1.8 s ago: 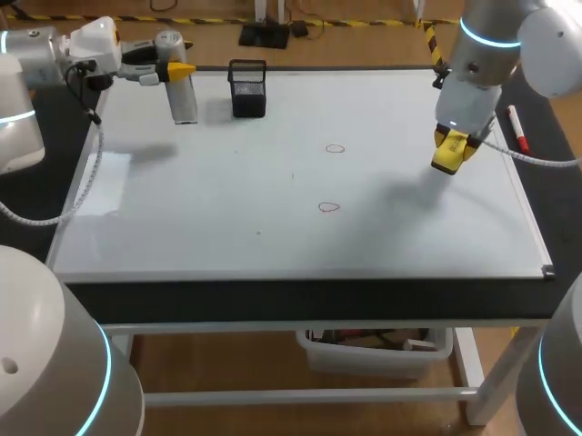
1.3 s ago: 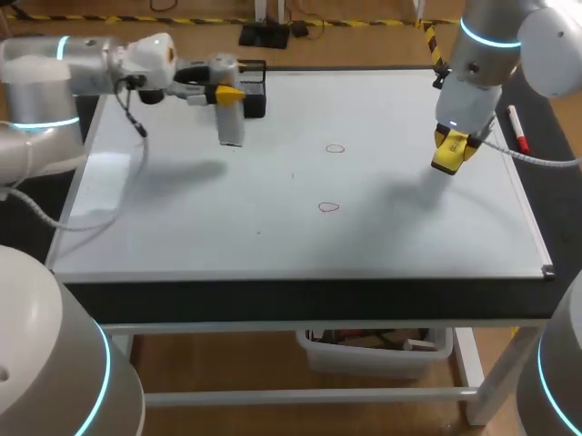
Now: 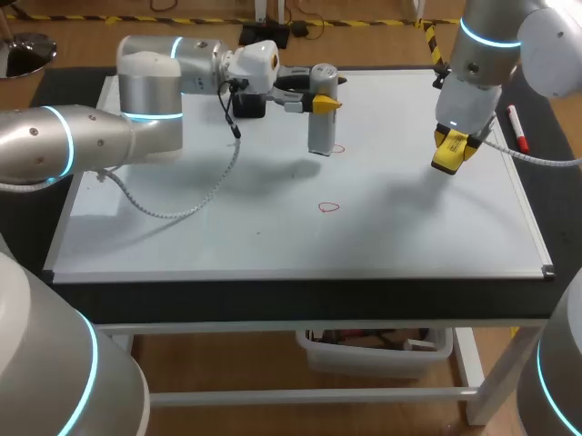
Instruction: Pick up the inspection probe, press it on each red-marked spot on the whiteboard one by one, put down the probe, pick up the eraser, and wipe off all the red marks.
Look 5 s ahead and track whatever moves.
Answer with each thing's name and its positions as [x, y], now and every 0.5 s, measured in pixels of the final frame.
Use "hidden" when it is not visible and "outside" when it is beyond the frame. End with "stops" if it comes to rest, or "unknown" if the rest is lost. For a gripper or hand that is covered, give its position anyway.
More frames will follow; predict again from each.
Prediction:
grey inspection probe: [322, 110] [334, 110] [338, 107] [337, 109] [336, 112] [334, 111] [330, 108] [306, 94] [251, 83] [195, 78] [188, 79]
yellow whiteboard eraser: [452, 150] [452, 150] [452, 150] [452, 150] [452, 150] [452, 150] [452, 150] [452, 150] [452, 150] [452, 150] [427, 142]
robot's left gripper: [338, 89] [348, 89] [352, 87] [350, 88] [349, 91] [348, 91] [345, 89] [319, 71] [258, 58] [205, 54] [182, 54]

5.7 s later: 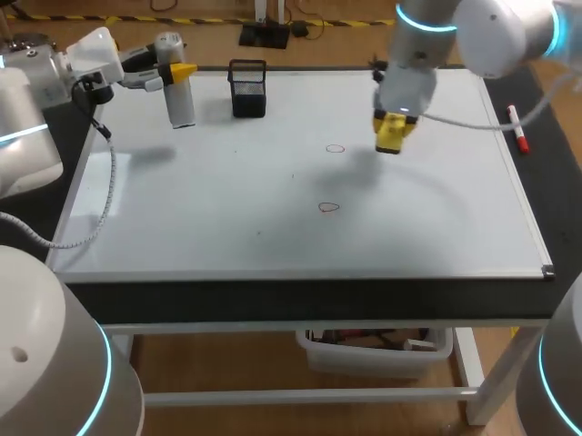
yellow whiteboard eraser: [392, 132] [357, 134] [328, 138] [326, 145] [337, 151] [354, 153] [352, 136] [343, 133] [328, 139] [333, 143] [344, 146]
robot's right gripper: [392, 130] [346, 125] [328, 137] [327, 144] [339, 150] [355, 152] [358, 142] [335, 127] [325, 138] [329, 144] [340, 148]

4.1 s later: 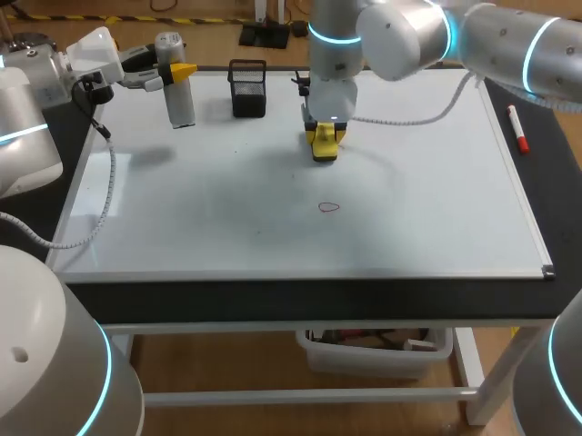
yellow whiteboard eraser: [325, 141] [335, 144] [346, 147] [354, 148] [345, 139] [323, 133] [321, 139] [330, 141] [341, 142] [355, 135] [389, 127]
robot's right gripper: [325, 139] [330, 145] [344, 149] [358, 150] [346, 132] [320, 131] [320, 140] [332, 141] [344, 142] [356, 136] [389, 123]

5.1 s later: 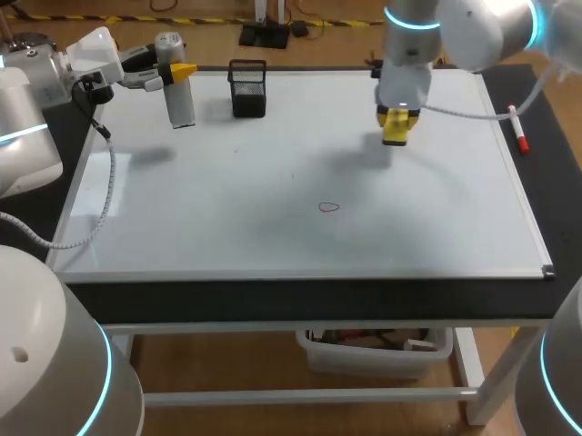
grey inspection probe: [176, 81] [179, 82] [182, 84] [185, 85] [229, 121] [274, 148] [314, 165] [328, 169] [332, 171] stops
yellow whiteboard eraser: [397, 125] [415, 128] [433, 130] [451, 133] stops
robot's left gripper: [183, 55] [183, 55] [183, 55] [193, 61] [244, 101] [288, 131] [333, 146] [344, 151] [348, 152] stops
robot's right gripper: [397, 123] [436, 129] [453, 131] stops

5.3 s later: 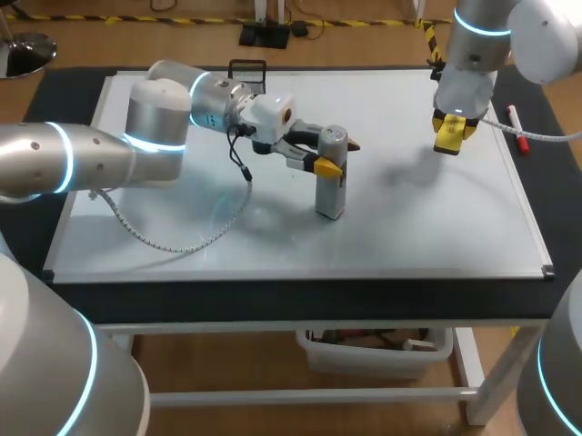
grey inspection probe: [332, 173] [331, 170] [320, 157] [288, 127] [246, 102] [216, 95] [201, 96] stops
yellow whiteboard eraser: [451, 133] [451, 133] [451, 133] [451, 133] [451, 133] [451, 133] [451, 133] [434, 146] [396, 173] [362, 185] [328, 188]
robot's left gripper: [346, 157] [345, 158] [337, 144] [301, 108] [255, 81] [222, 73] [207, 75] stops
robot's right gripper: [453, 131] [453, 131] [453, 131] [453, 131] [453, 131] [453, 131] [453, 131] [437, 142] [395, 177] [361, 185] [325, 187]

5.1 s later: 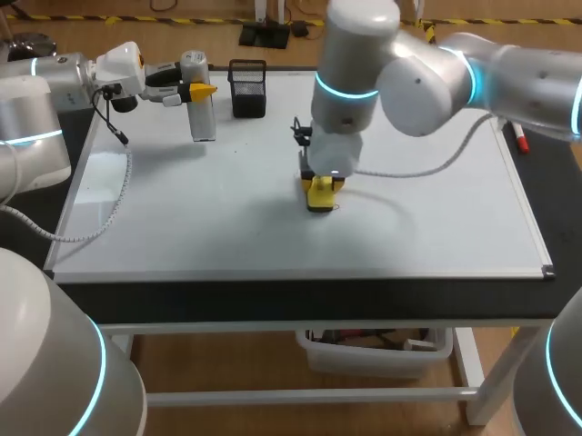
yellow whiteboard eraser: [321, 189] [314, 194] [327, 197] [343, 199] [355, 194] [371, 178] [375, 173] [388, 146] [385, 124] [370, 113] [359, 112]
robot's right gripper: [321, 189] [314, 194] [325, 198] [345, 199] [355, 197] [375, 174] [375, 175] [389, 144] [384, 123] [368, 110] [358, 109]

